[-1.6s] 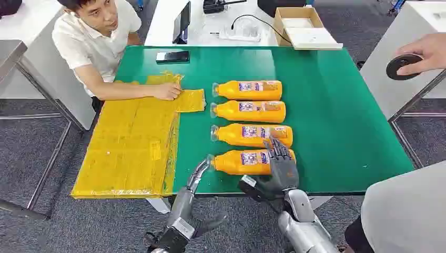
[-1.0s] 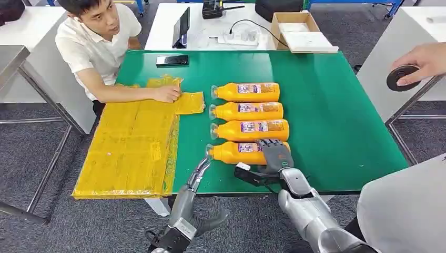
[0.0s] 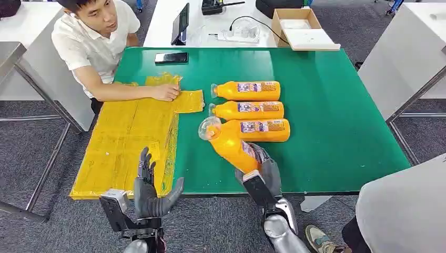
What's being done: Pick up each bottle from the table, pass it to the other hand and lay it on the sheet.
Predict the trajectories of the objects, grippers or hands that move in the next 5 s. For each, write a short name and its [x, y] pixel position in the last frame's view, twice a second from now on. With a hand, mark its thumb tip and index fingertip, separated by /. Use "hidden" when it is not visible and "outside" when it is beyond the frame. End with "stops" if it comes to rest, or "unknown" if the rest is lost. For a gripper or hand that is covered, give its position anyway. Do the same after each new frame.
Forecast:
orange detergent bottle: [232, 149] [201, 164] [171, 179] [166, 179] [162, 177] [157, 167] [150, 154] [152, 146] [152, 144] [154, 145] [157, 147]
left robot hand: [183, 178]/[146, 147] [192, 183]/[160, 149] [201, 189]/[174, 151] [197, 186]/[167, 151] [192, 184]/[169, 156] [179, 178]/[161, 152] [161, 170]/[143, 142] [161, 161]/[145, 133] [167, 155]/[153, 129] [170, 157]/[161, 127] [169, 156]/[155, 120]
right robot hand: [236, 173]/[247, 144] [217, 184]/[217, 154] [197, 196]/[187, 164] [192, 197]/[179, 165] [190, 201]/[177, 163] [194, 209]/[189, 162] [201, 218]/[208, 162] [210, 217]/[222, 158] [211, 213]/[222, 157] [210, 215]/[219, 160] [210, 220]/[217, 165]
human hand with red bracelet on the left: outside outside outside [443, 225]/[421, 172] [444, 224]/[420, 167] [422, 181]/[393, 140] [384, 109]/[350, 99] [346, 82]/[311, 86] [351, 83]/[312, 91] [390, 60]/[339, 76] [421, 41]/[379, 66]

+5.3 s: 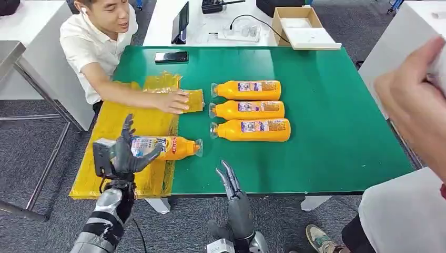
orange detergent bottle: [157, 147] [157, 147] [157, 147] [154, 124] [149, 81] stops
orange detergent bottle: [251, 130] [255, 136] [258, 149] [259, 155] [259, 156] [259, 155] [255, 153] [252, 151] [248, 149] [237, 145] [191, 165]
left robot hand: [161, 147]/[131, 115] [130, 135]/[93, 109] [129, 141]/[84, 114] [130, 144]/[83, 116] [166, 160]/[125, 124] [174, 164]/[136, 127] [176, 164]/[138, 127] [178, 164]/[141, 127] [183, 172]/[149, 136] [197, 191]/[170, 151] [200, 192]/[177, 153]
right robot hand: [210, 223]/[216, 169] [203, 236]/[206, 176] [235, 199]/[243, 156] [253, 182]/[259, 147] [272, 176]/[278, 141] [272, 171]/[280, 137] [271, 171]/[277, 139] [271, 171]/[274, 140] [266, 172]/[271, 142] [249, 170]/[260, 140] [218, 185]/[218, 152]
seated person's working hand: [187, 92]/[189, 100] [222, 126]/[229, 135] [211, 130]/[215, 141] [189, 116]/[184, 128] [172, 78]/[165, 89] [168, 75]/[168, 86] [159, 91]/[161, 99] [151, 106]/[154, 112] [148, 111]/[152, 116] stops
human hand holding controller on the right: outside outside [408, 48]/[397, 37] [394, 55]/[385, 43] [379, 62]/[370, 51] [371, 66]/[366, 55] [385, 54]/[375, 49] [398, 42]/[385, 43] [428, 45]/[413, 47] outside outside

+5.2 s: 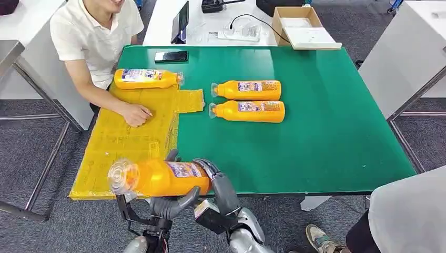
orange detergent bottle: [164, 178] [151, 176] [145, 175] [146, 175] [155, 168] [161, 150] [161, 144] [163, 149] [169, 151] [167, 151] [165, 152]
orange detergent bottle: [248, 111] [248, 111] [248, 111] [248, 111] [248, 111] [248, 111] [248, 111] [248, 111] [250, 118] [254, 135] [259, 152]
left robot hand: [197, 188]/[175, 150] [187, 182]/[164, 148] [180, 182]/[168, 157] [169, 186]/[156, 160] [159, 185]/[145, 153] [160, 167]/[151, 138] [160, 161]/[152, 131] [167, 164]/[160, 130] [169, 168]/[163, 128] [166, 173]/[147, 129] [162, 177]/[130, 130]
right robot hand: [203, 196]/[194, 160] [187, 200]/[183, 162] [176, 208]/[179, 165] [183, 216]/[192, 168] [215, 212]/[219, 168] [228, 206]/[229, 165] [227, 205]/[227, 168] [228, 207]/[228, 170] [232, 209]/[234, 171] [239, 211]/[245, 171] [247, 212]/[256, 171]
seated person's working hand: [148, 110]/[152, 115] [148, 110]/[152, 115] [148, 110]/[152, 115] [148, 110]/[152, 115] [149, 110]/[152, 115] [149, 111]/[153, 116] [148, 112]/[151, 117] [148, 111]/[151, 116] [162, 115]/[165, 121] [190, 126]/[194, 135] [218, 138]/[223, 149]
human hand with red bracelet on the left: outside outside outside outside [368, 94]/[330, 108] [324, 86]/[292, 99] [325, 79]/[298, 89] [365, 56]/[328, 67] [406, 36]/[354, 51] outside outside

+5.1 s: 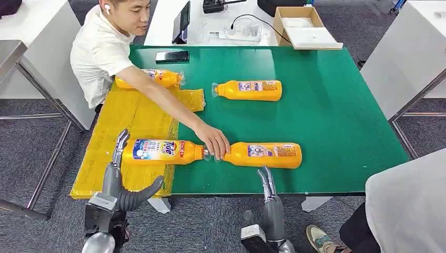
orange detergent bottle: [164, 152] [164, 152] [154, 126] [144, 100] stops
orange detergent bottle: [260, 155] [259, 157] [259, 158] [259, 158] [258, 157] [256, 154] [256, 149] [251, 145] [227, 158] [200, 170] [197, 174]
left robot hand: [162, 178]/[127, 131] [157, 180]/[112, 132] [167, 180]/[122, 132] [179, 177]/[137, 130] [185, 171]/[146, 124] [187, 168]/[151, 122] [189, 166]/[152, 121] [182, 171]/[144, 131] [193, 185]/[161, 143] [206, 196]/[175, 159] [209, 199]/[177, 165]
right robot hand: [248, 212]/[259, 171] [243, 210]/[261, 168] [257, 197]/[271, 158] [272, 183]/[280, 147] [273, 172]/[275, 138] [270, 168]/[270, 135] [269, 165]/[271, 139] [259, 169]/[267, 142] [226, 182]/[243, 154] [207, 196]/[218, 166] [205, 203]/[214, 172]
seated person's working hand: [224, 140]/[229, 152] [208, 136]/[208, 153] [187, 114]/[182, 129] [169, 93]/[161, 103] outside [123, 5]/[129, 7] [130, 39]/[136, 35] [123, 129]/[119, 134] [128, 131]/[127, 137] stops
human hand holding controller on the right: outside [440, 39]/[420, 30] [424, 44]/[407, 33] [405, 51]/[391, 38] [392, 64]/[380, 50] [389, 76]/[384, 61] [394, 61]/[390, 50] outside outside outside [445, 105]/[434, 93]

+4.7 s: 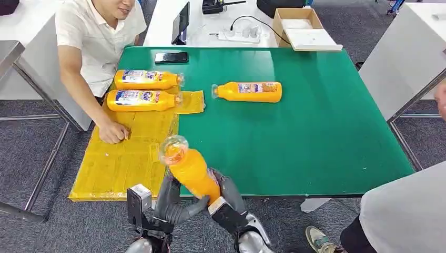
orange detergent bottle: [193, 173] [198, 175] [198, 175] [195, 175] [193, 175] [186, 173] [174, 169] [167, 162] [160, 147] [157, 147] [160, 152]
left robot hand: [208, 198]/[174, 166] [209, 198]/[178, 165] [208, 194]/[178, 167] [205, 191]/[175, 169] [203, 190]/[174, 168] [196, 187]/[168, 162] [181, 185]/[162, 154] [175, 179]/[167, 146] [171, 161]/[167, 131] [169, 158]/[166, 131] [177, 164]/[174, 127]
right robot hand: [205, 201]/[211, 170] [205, 204]/[214, 173] [203, 205]/[212, 173] [200, 206]/[209, 173] [195, 208]/[208, 171] [195, 207]/[211, 163] [223, 194]/[234, 151] [248, 182]/[260, 143] [238, 178]/[246, 140] [233, 182]/[240, 147] [235, 185]/[242, 152]
seated person's working hand: [128, 131]/[128, 138] [128, 131]/[128, 138] [128, 131]/[128, 138] [128, 131]/[128, 138] [128, 131]/[128, 138] [117, 132]/[113, 139] [101, 134]/[94, 140] [100, 135]/[94, 141] [100, 135]/[93, 141] [99, 136]/[93, 143] [102, 135]/[97, 141]
human hand with red bracelet on the left: outside outside outside outside outside outside outside [392, 81]/[354, 91] [325, 93]/[294, 104] [346, 80]/[314, 90] [418, 41]/[383, 47]
human hand holding controller on the right: outside [445, 105]/[434, 93] outside outside outside [445, 61]/[430, 53] [445, 48]/[428, 37] [445, 53]/[433, 42] [445, 66]/[436, 57] [443, 66]/[423, 60] outside

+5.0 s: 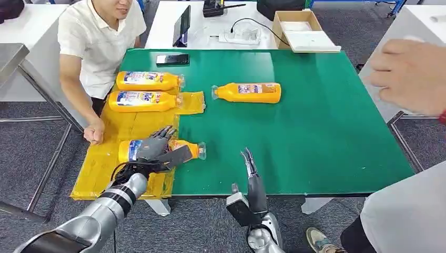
orange detergent bottle: [160, 152] [163, 152] [166, 152] [167, 152] [153, 144] [139, 127] [135, 120] stops
orange detergent bottle: [247, 90] [253, 113] [258, 137] [261, 156] [257, 157] [256, 157] [256, 155] [254, 152] [253, 150] [252, 152] [248, 151]
left robot hand: [177, 164]/[174, 127] [175, 167]/[157, 128] [173, 170]/[140, 128] [169, 173]/[119, 129] [168, 173]/[114, 128] [182, 175]/[135, 128] [193, 178]/[153, 130] [202, 179]/[167, 131] [210, 180]/[178, 130] [210, 179]/[180, 129] [193, 172]/[157, 132]
right robot hand: [235, 185]/[242, 152] [239, 189]/[252, 152] [243, 194]/[262, 152] [249, 197]/[272, 153] [263, 184]/[278, 146] [272, 177]/[281, 141] [273, 175]/[279, 141] [273, 169]/[275, 139] [273, 164]/[274, 138] [273, 165]/[272, 139] [268, 170]/[268, 143]
seated person's working hand: [102, 135]/[97, 141] [150, 138]/[143, 145] [198, 142]/[190, 150] [232, 148]/[225, 157] [201, 143]/[197, 153] [174, 112]/[172, 125] [151, 100]/[149, 112] [124, 106]/[121, 114] [109, 104]/[106, 110] stops
human hand holding controller on the right: outside outside outside outside [421, 39]/[402, 26] [395, 56]/[377, 46] [383, 68]/[368, 58] [376, 77]/[363, 66] [371, 80]/[359, 69] [408, 25]/[388, 26] [445, 10]/[428, 8]

